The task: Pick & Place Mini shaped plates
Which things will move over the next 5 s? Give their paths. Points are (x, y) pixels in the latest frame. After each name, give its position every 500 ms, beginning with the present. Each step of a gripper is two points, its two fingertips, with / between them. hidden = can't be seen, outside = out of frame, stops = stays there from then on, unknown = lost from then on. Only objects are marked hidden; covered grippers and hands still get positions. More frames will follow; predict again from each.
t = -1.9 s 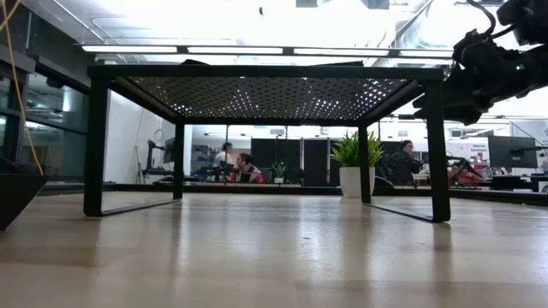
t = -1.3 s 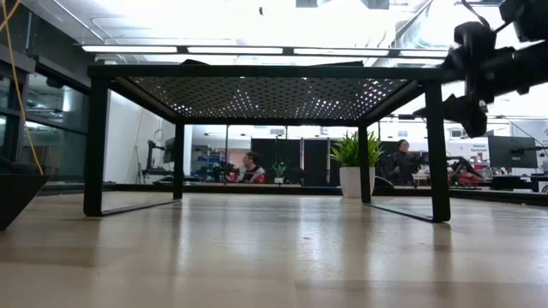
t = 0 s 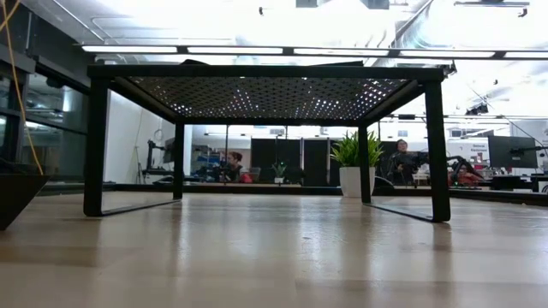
shallow black mini plate: hidden hidden hidden hidden hidden hidden hidden (285, 3) (288, 15) (294, 36) (291, 48)
robot's right gripper: outside outside outside outside outside outside outside outside (313, 42)/(313, 42) (321, 51)/(321, 51) (313, 53)/(314, 53)

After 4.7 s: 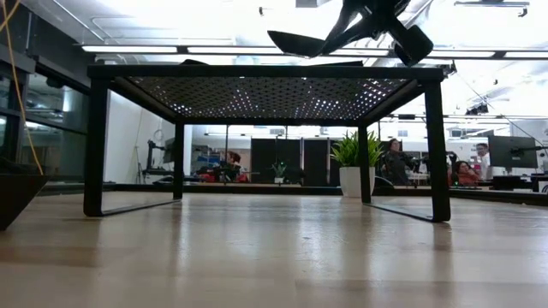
shallow black mini plate: (296, 44) (287, 50) (278, 57) (277, 66) hidden hidden hidden hidden hidden hidden hidden
robot's right gripper: (321, 52)/(321, 52) (315, 46)/(315, 46) (301, 58)/(301, 58) (304, 65)/(304, 65) (307, 78)/(307, 78) (306, 78)/(306, 78) (297, 73)/(314, 81) (285, 57)/(308, 71) (297, 3)/(317, 22) outside outside

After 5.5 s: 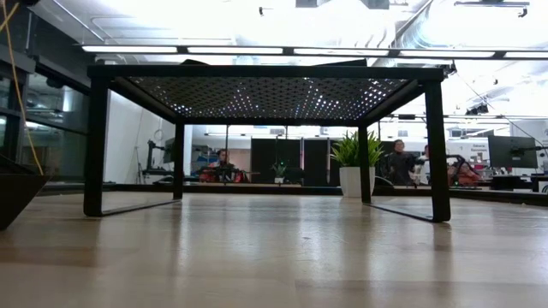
angular black mini plate: (10, 199) (10, 199) (10, 199) (10, 199) (8, 195) (2, 185) hidden hidden hidden (216, 1) (203, 25)
robot's left gripper: outside outside outside outside outside outside outside outside outside outside (165, 28)/(165, 28)

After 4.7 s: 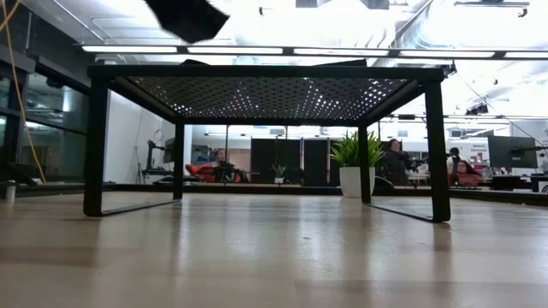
angular black mini plate: (196, 19) (207, 30) (204, 51) (197, 60) (195, 66) stops
robot's left gripper: (170, 5)/(170, 5) (179, 25)/(179, 25) (179, 47)/(179, 47) (182, 54)/(180, 54) (190, 52)/(172, 55) (188, 11)/(172, 9) outside outside outside (144, 22)/(137, 13) (149, 49)/(142, 43)
robot's right gripper: outside outside outside outside outside outside outside outside outside outside/(432, 18) (436, 31)/(429, 51)

